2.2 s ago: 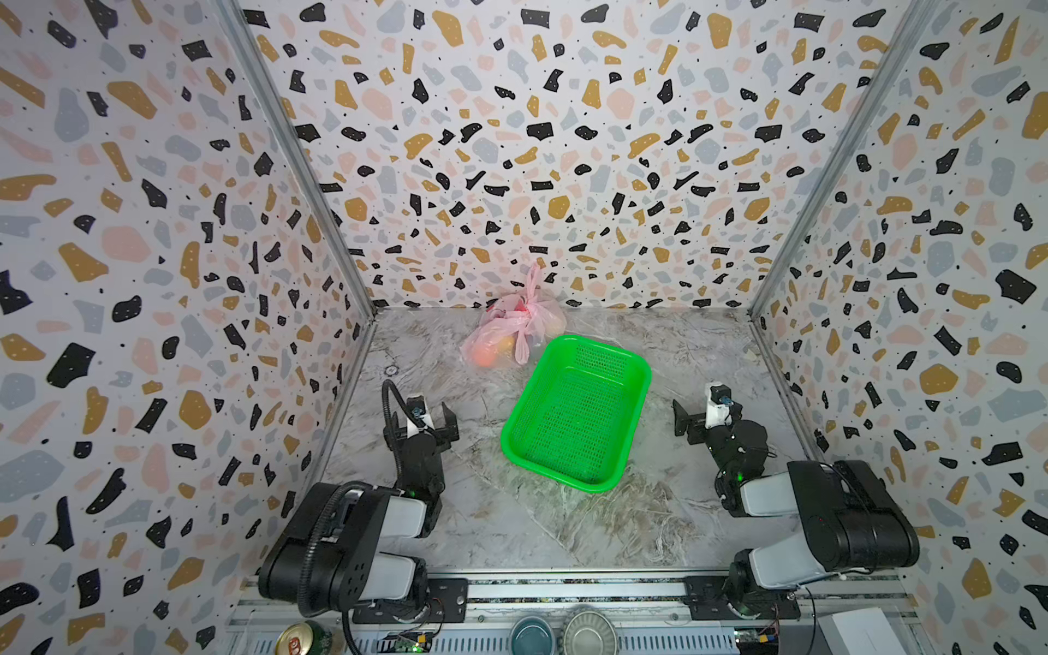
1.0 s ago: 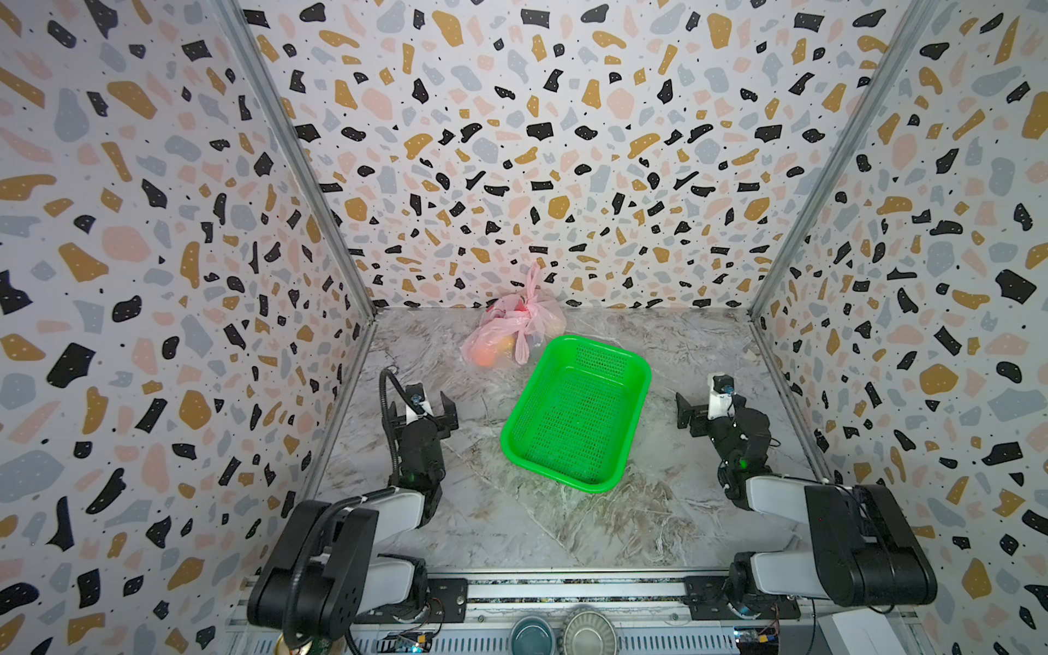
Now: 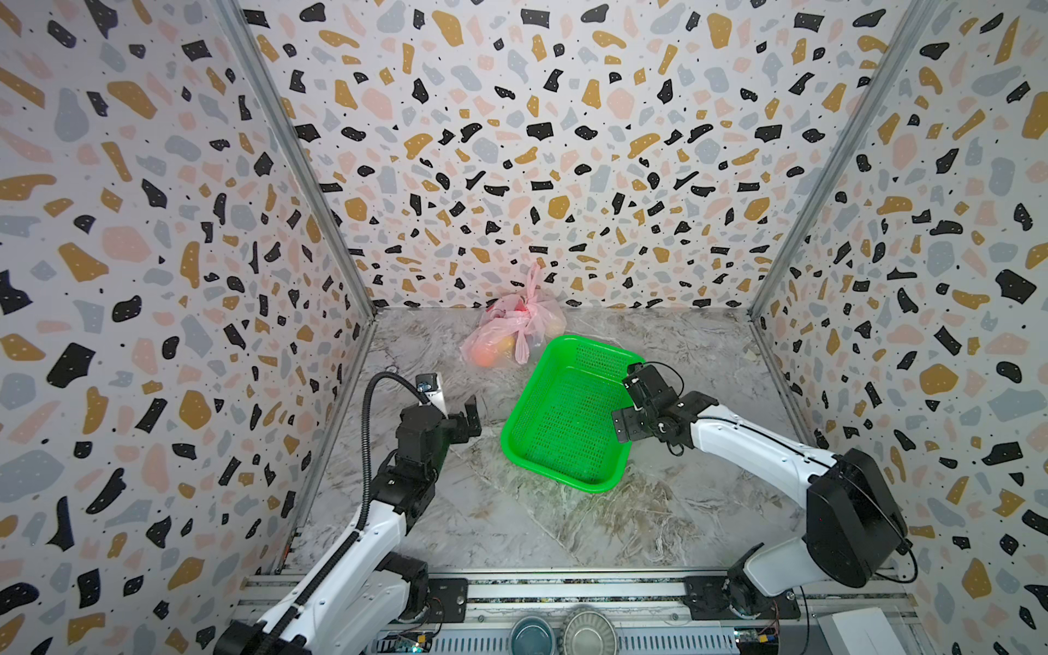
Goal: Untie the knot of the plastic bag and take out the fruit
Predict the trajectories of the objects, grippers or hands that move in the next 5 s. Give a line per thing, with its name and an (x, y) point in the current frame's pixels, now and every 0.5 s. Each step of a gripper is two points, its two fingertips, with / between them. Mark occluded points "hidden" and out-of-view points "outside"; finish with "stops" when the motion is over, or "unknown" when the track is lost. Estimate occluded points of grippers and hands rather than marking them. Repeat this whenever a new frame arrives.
green plastic basket: (576, 413) (604, 414) (626, 416) (627, 416) (630, 416) (663, 393) (696, 370) (722, 352) stops
left gripper: (445, 404)/(473, 396) (470, 409)/(481, 400) (475, 413)/(485, 404) (481, 415)/(494, 408) (490, 419)/(504, 413) (490, 419)/(504, 413) (490, 419)/(504, 413) (490, 419)/(504, 413) (501, 376)/(512, 369) (510, 342)/(519, 333) (511, 338)/(520, 328)
right gripper: (614, 418)/(627, 426) (647, 408)/(657, 413) (622, 383)/(639, 391) (567, 412)/(583, 417) (555, 424)/(568, 431) (592, 400)/(604, 406) (629, 375)/(640, 382) (658, 355)/(668, 362) (642, 362)/(654, 370) (632, 374)/(644, 384) (639, 388)/(649, 401)

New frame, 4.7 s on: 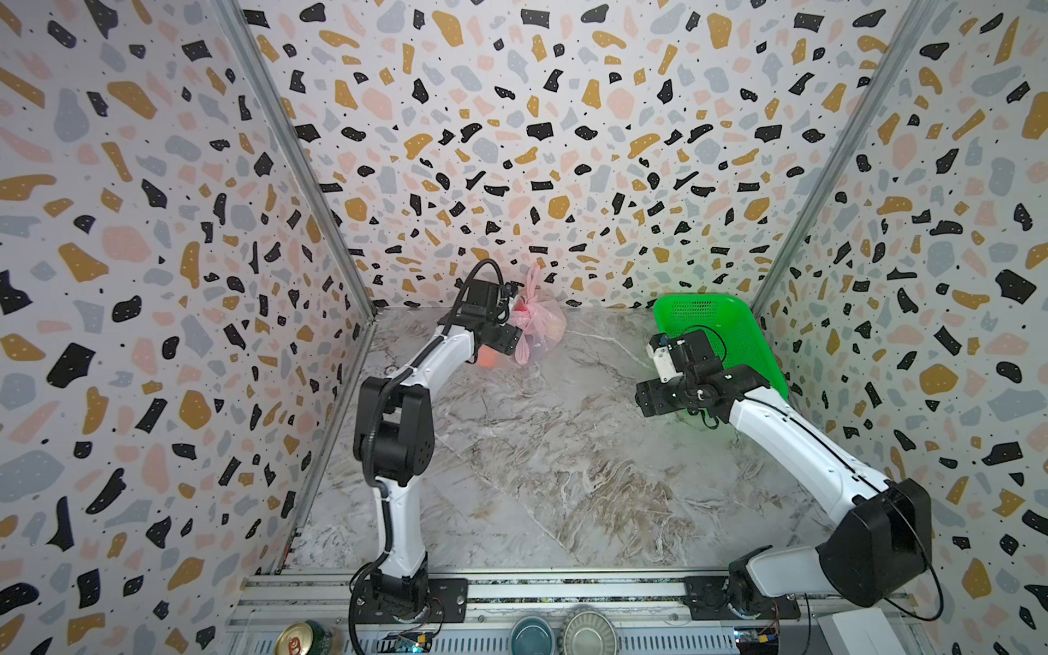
pink plastic bag of fruit: (514, 329) (514, 329) (518, 332) (526, 385) (529, 431) (526, 434) (523, 438) (527, 442) (538, 450) stops
left gripper: (513, 341)/(522, 331) (509, 336)/(519, 326) (516, 337)/(519, 334) (534, 388)/(537, 385) (519, 436)/(522, 432) (513, 436)/(516, 432) (513, 430)/(516, 426) (514, 428)/(517, 423) (520, 433)/(522, 426) (525, 448)/(522, 434) (535, 453)/(533, 438)
right gripper: (637, 388)/(647, 400) (640, 388)/(650, 401) (637, 385)/(645, 398) (629, 386)/(639, 401) (604, 391)/(622, 409) (562, 400)/(589, 414) (558, 414)/(576, 422) (560, 434)/(569, 437) (575, 457)/(586, 462) (575, 442)/(593, 454) (571, 449)/(590, 460)

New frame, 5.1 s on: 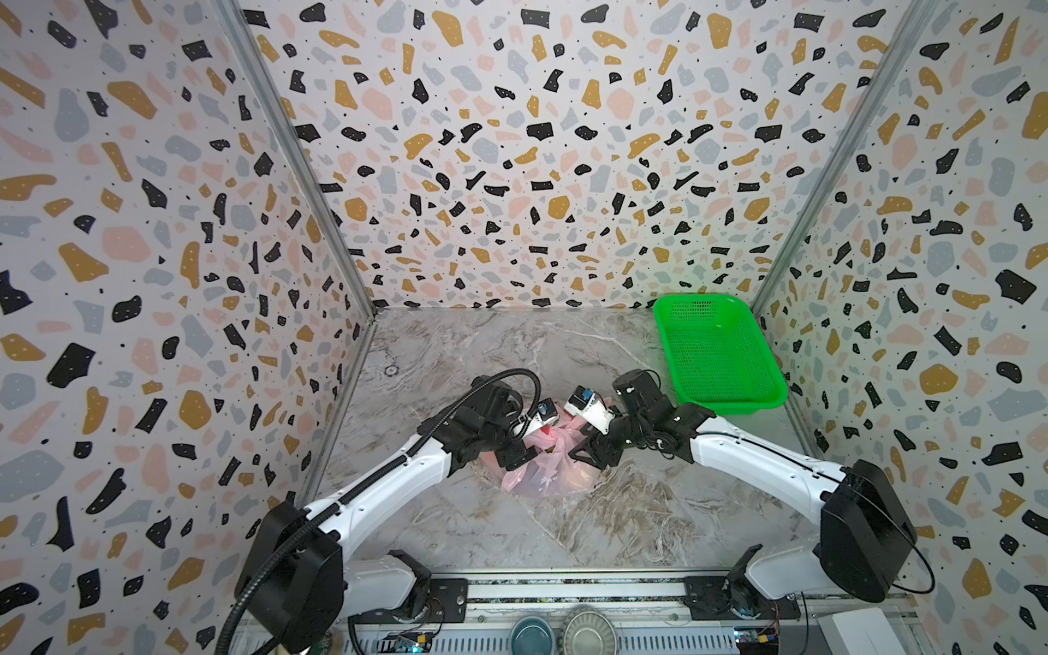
pink plastic bag of fruit: (544, 450) (544, 450) (544, 447) (547, 437) (554, 436) (563, 439) (571, 436) stops
left gripper: (537, 454)/(535, 439) (537, 442)/(539, 437) (535, 436)/(537, 432) (520, 422)/(522, 419) (509, 421)/(512, 416) (497, 422)/(500, 416) (493, 422)/(496, 416) (508, 422)/(524, 414) (547, 431)/(563, 416) (594, 413)/(601, 393) (601, 395)/(606, 388)
right gripper: (570, 452)/(589, 462) (565, 447)/(581, 454) (568, 434)/(573, 437) (594, 419)/(597, 422) (615, 416)/(618, 420) (637, 419)/(640, 422) (648, 419)/(651, 422) (644, 422)/(658, 433) (639, 411)/(656, 431) stops

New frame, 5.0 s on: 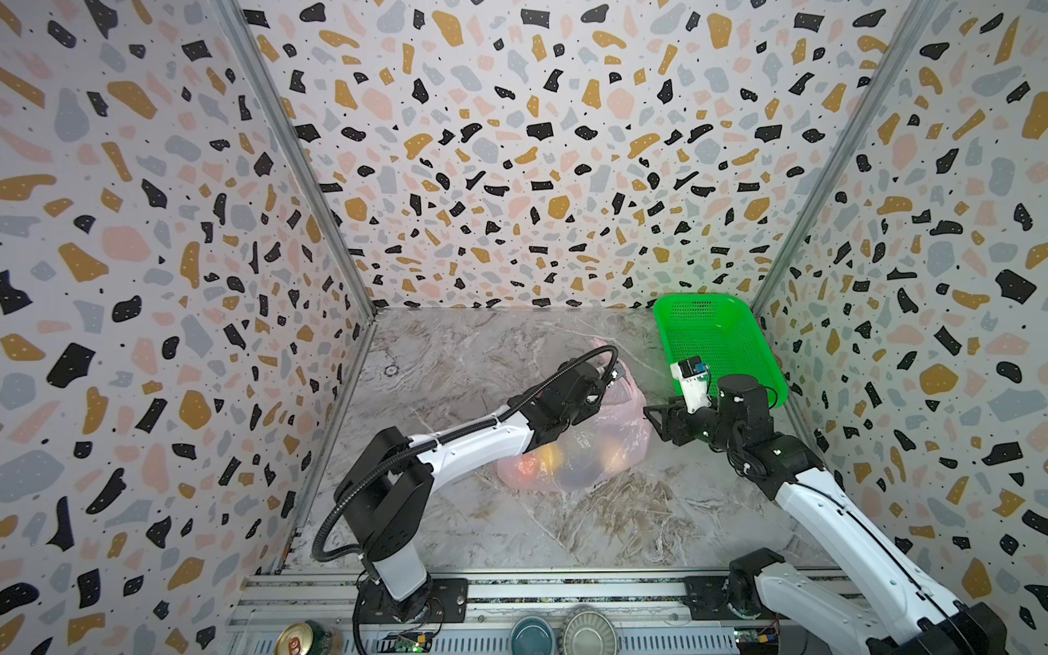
left gripper: (601, 395)/(606, 388) (583, 398)/(586, 393) (558, 421)/(561, 416) (545, 430)/(549, 425) (545, 420)/(549, 415) (541, 403)/(548, 397) (532, 400)/(551, 385) (538, 431)/(560, 417) (557, 439)/(578, 431) (568, 429)/(586, 428) (559, 418)/(571, 416)
right gripper: (644, 408)/(660, 431) (637, 408)/(657, 429) (607, 397)/(630, 418) (586, 393)/(606, 408) (611, 376)/(621, 384) (627, 366)/(632, 371) stops

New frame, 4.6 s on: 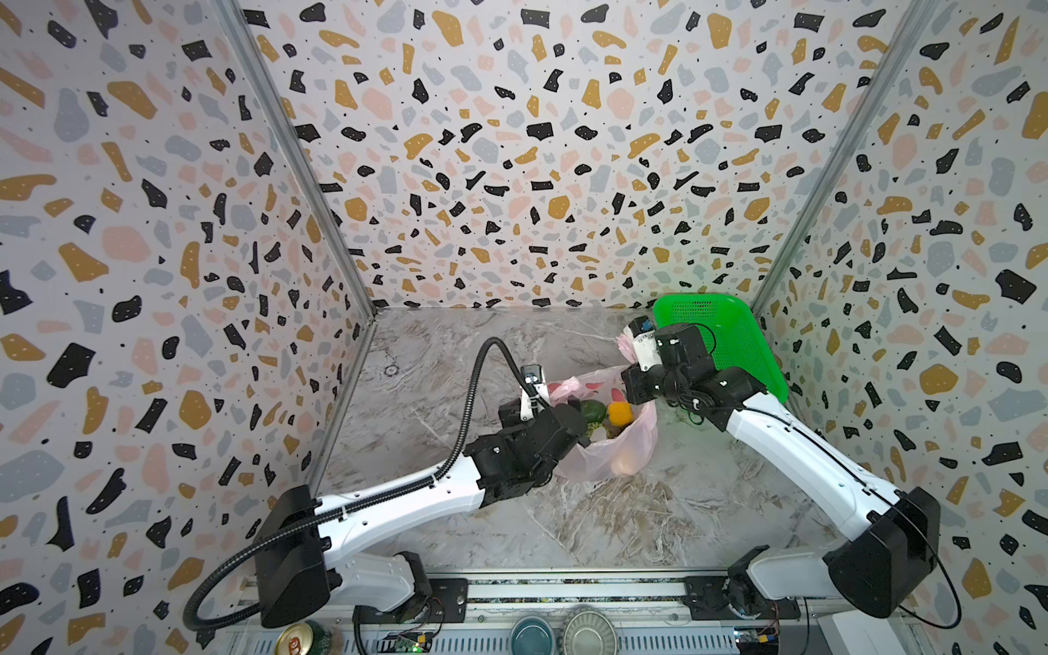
left gripper: (570, 427)/(588, 427) (556, 416)/(567, 413) (543, 404)/(549, 400) (531, 395)/(536, 392) (528, 394)/(533, 391) (529, 396)/(534, 393) (535, 395)/(540, 392) (535, 402)/(540, 398) (526, 409)/(530, 406) (526, 409)/(530, 406) (528, 422)/(533, 419)
right gripper: (622, 372)/(627, 377) (623, 371)/(628, 376) (624, 370)/(629, 375) (623, 370)/(628, 375) (613, 373)/(626, 386) (598, 380)/(623, 403) (558, 407)/(582, 423) (574, 395)/(587, 404) (582, 373)/(591, 381) (575, 361)/(592, 377) (561, 408)/(588, 422)

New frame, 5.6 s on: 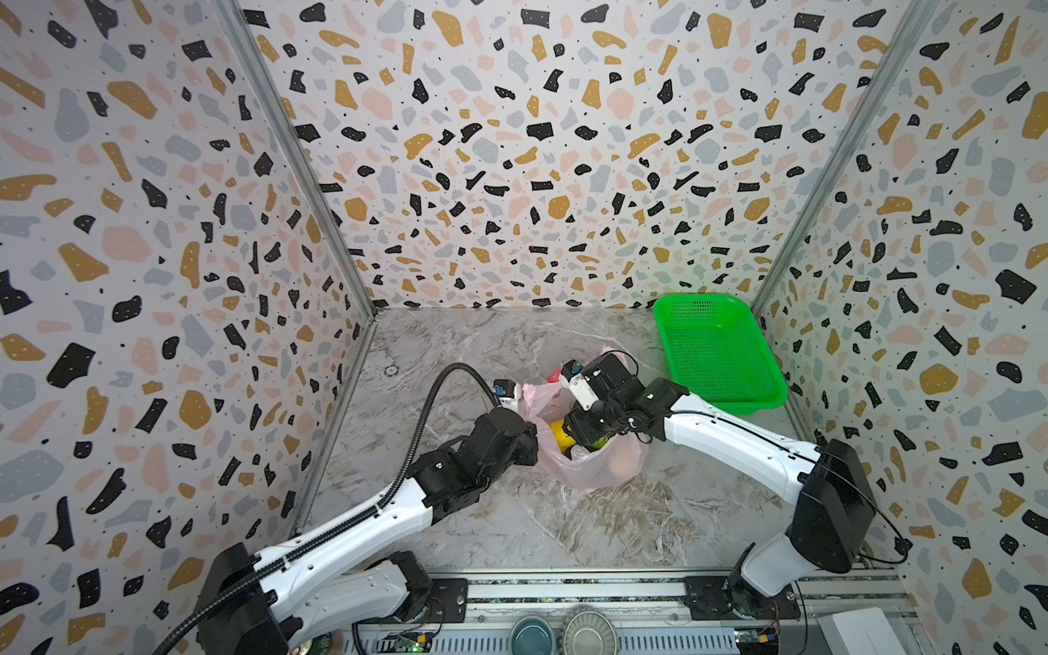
left gripper: (532, 431)/(537, 427) (545, 426)/(557, 419) (561, 400)/(573, 391) (543, 396)/(551, 391) (542, 412)/(548, 409) (549, 436)/(553, 432) (548, 444)/(553, 441) stops
right gripper: (565, 426)/(583, 444) (583, 440)/(598, 458) (581, 443)/(596, 458) (582, 446)/(595, 460) (573, 438)/(586, 453) (553, 419)/(568, 437) (574, 405)/(586, 418) (584, 430)/(597, 447) (583, 472)/(595, 491) (572, 478)/(585, 498) (557, 472)/(568, 493)

